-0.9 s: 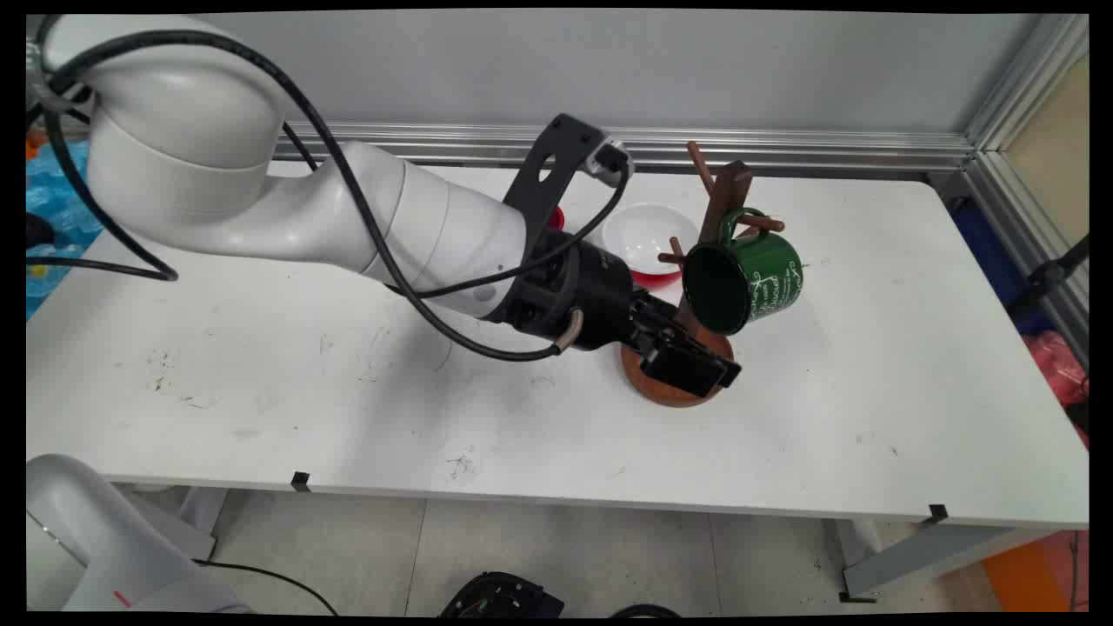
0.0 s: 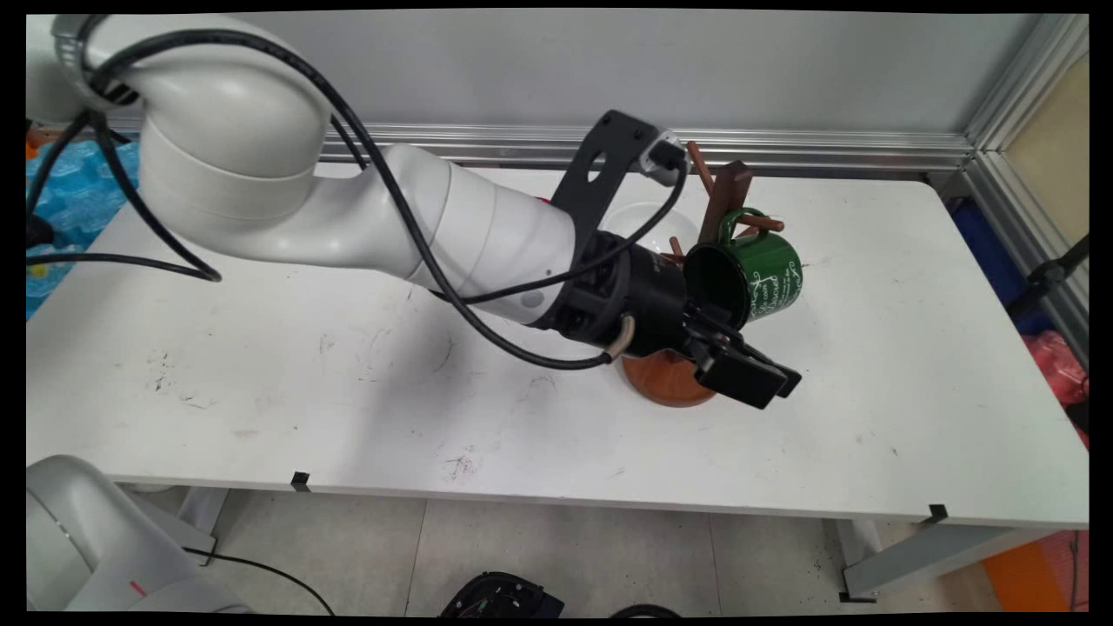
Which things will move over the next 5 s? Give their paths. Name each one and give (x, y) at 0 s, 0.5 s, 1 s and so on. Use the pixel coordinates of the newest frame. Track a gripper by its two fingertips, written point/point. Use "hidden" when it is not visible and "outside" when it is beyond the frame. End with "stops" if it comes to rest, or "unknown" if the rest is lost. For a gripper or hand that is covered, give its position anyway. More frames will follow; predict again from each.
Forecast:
green mug with white lettering: (744, 278) (744, 278) (744, 278) (744, 278) (745, 279) (749, 281) (746, 276) (754, 273) (773, 276) (775, 288) (752, 308)
black two-finger gripper: (793, 383)/(727, 330) (797, 380)/(731, 328) (805, 372)/(736, 322) (812, 354)/(741, 307) (811, 343)/(746, 299) (790, 318)/(762, 297) (774, 309)/(758, 296) (774, 305)/(765, 296) (789, 311)/(780, 302) (787, 325)/(778, 316) (757, 345)/(749, 336)

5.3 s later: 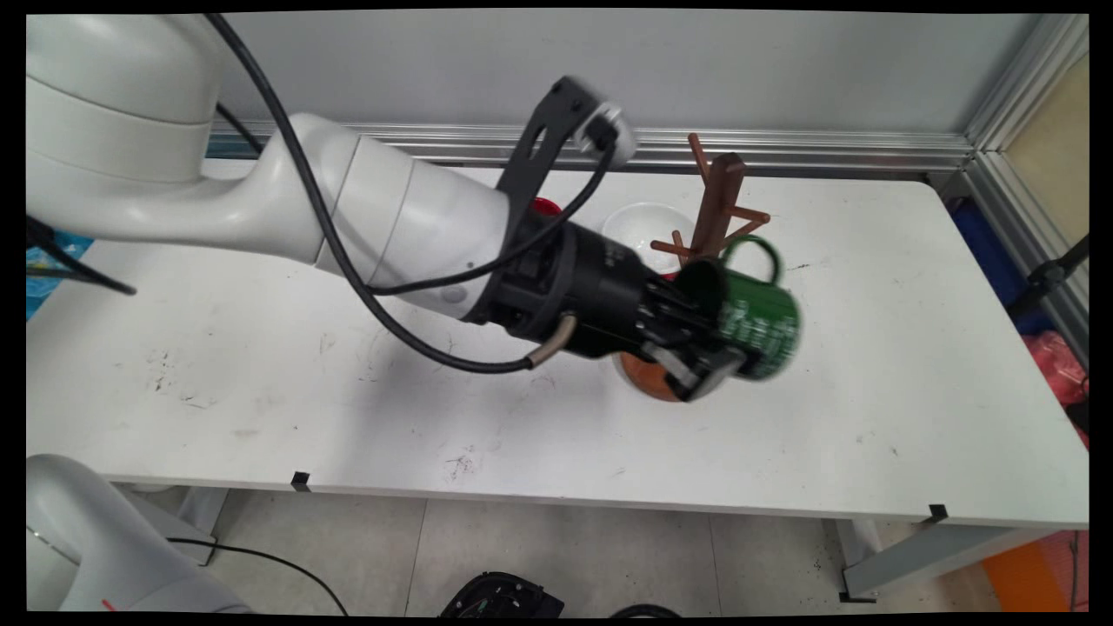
green mug with white lettering: (739, 318) (587, 243) (517, 267) (503, 280) (523, 271) (517, 271) (496, 283) (478, 300) (471, 325) (471, 341) (472, 350)
wooden mug tree: (694, 278) (663, 269) stops
black two-finger gripper: (741, 356)/(734, 346) (594, 277)/(590, 269) (520, 294)/(518, 285) (506, 306)/(504, 297) (523, 299)/(522, 290) (514, 300)/(512, 291) (494, 314)/(492, 304) (476, 333)/(474, 322) (467, 358)/(466, 347) (463, 374)/(464, 364) (460, 383)/(461, 369)

